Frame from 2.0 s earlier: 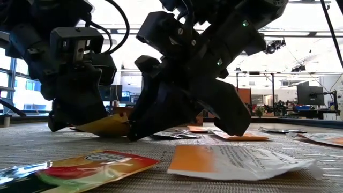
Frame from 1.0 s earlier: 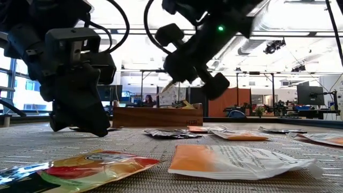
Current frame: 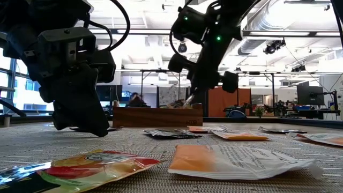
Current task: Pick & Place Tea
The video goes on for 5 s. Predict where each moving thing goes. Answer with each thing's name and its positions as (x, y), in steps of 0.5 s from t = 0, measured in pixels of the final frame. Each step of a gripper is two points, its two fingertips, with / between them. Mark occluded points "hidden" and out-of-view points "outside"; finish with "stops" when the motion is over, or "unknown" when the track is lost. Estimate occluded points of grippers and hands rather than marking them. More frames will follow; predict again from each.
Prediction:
robot's left gripper: (105, 137)/(107, 131) (105, 137)/(107, 131) (105, 137)/(107, 131) (106, 136)/(107, 130) (106, 136)/(108, 130) (107, 135)/(109, 129) (108, 135)/(110, 129) (115, 127)/(117, 120) (115, 127)/(117, 120) (114, 127)/(115, 120) (137, 101)/(139, 94)
robot's right gripper: (194, 96)/(192, 96) (185, 95)/(182, 93) (192, 80)/(190, 78) (193, 65)/(194, 66) (187, 81)/(188, 80) (194, 100)/(194, 95) (191, 100)/(190, 96) (192, 110)/(191, 107) (186, 95)/(186, 95) (186, 80)/(186, 80) (188, 91)/(188, 91)

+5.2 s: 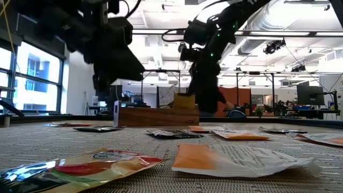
black tea packet: (282, 131) (282, 131) (282, 131) (282, 131) (282, 131) (282, 131) (282, 131) (281, 130) (248, 118) (191, 110) (166, 127)
robot's left gripper: (143, 79)/(144, 71) (138, 64)/(140, 58) (132, 74)/(134, 71) (127, 73)/(129, 70) (125, 75)/(127, 72) (125, 75)/(127, 72) (125, 75)/(128, 71) stops
robot's right gripper: (188, 96)/(188, 96) (185, 94)/(185, 93) (174, 84)/(174, 81) (191, 89)/(187, 89) (183, 82)/(179, 85) (207, 110)/(202, 108) (266, 118)/(257, 118) (275, 137)/(265, 135) (269, 129)/(268, 129) (180, 74)/(180, 74) (169, 80)/(168, 79)

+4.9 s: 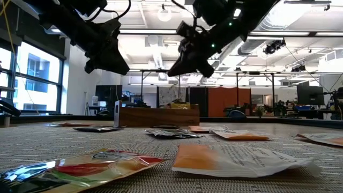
black tea packet: (166, 127) (166, 127) (166, 127) (165, 127) (162, 126) (160, 120) (158, 105) (160, 100) (160, 98) (160, 103) (161, 107)
robot's right gripper: (168, 76)/(168, 75) (171, 113)/(171, 111) (172, 121)/(175, 119) (170, 120)/(174, 119) (170, 135)/(175, 133) (174, 132)/(174, 132) (166, 96)/(166, 96) (166, 88)/(166, 88) (165, 87)/(165, 87) stops

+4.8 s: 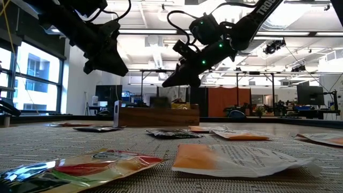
robot's right gripper: (163, 85)/(163, 85) (174, 89)/(175, 85) (175, 78)/(176, 77) (179, 101)/(180, 100) (183, 99)/(184, 97) (176, 93)/(177, 92) (183, 106)/(185, 104) (182, 83)/(183, 81) (188, 27)/(185, 30) (192, 58)/(183, 62) (180, 112)/(172, 112)

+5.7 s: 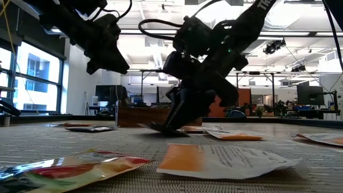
black tea packet: (164, 130) (168, 131) (171, 132) (170, 132) (163, 131) (161, 130) (163, 102) (163, 88) (162, 94) (161, 104) hidden
black tea packet: (91, 129) (99, 129) (106, 129) stops
robot's left gripper: (127, 72)/(129, 69) (127, 72)/(129, 69) (127, 72)/(129, 69) (127, 73)/(129, 69) (126, 73)/(128, 69) (126, 73)/(127, 69) (126, 82)/(127, 78) (126, 86)/(127, 82) stops
robot's right gripper: (177, 147)/(173, 145) (175, 131)/(175, 131) (171, 110)/(171, 110) (163, 126)/(159, 124) (170, 152)/(166, 148) (169, 149)/(168, 149) (163, 90)/(163, 89) (163, 81)/(163, 81) (160, 96)/(160, 95) (159, 100)/(159, 97) (159, 99)/(158, 91)

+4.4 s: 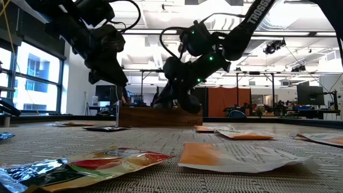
black tea packet: (106, 129) (106, 129) (106, 129) (106, 129) (106, 129) (106, 128) (106, 128) (116, 120) (138, 108) (151, 103) (162, 99)
robot's left gripper: (126, 86)/(127, 82) (125, 86)/(127, 82) (117, 92)/(118, 87) (91, 109)/(90, 106) (85, 119)/(85, 118) (84, 130)/(84, 131) (86, 129)/(87, 130) (89, 128)/(90, 129) stops
robot's right gripper: (160, 100)/(160, 97) (159, 99)/(159, 92) (141, 93)/(140, 88) (138, 92)/(142, 96) (130, 111)/(136, 114) (121, 123)/(128, 124) (123, 124)/(127, 125) (125, 118)/(125, 118) (157, 70)/(157, 70) (163, 81)/(163, 81) (165, 86)/(165, 86)

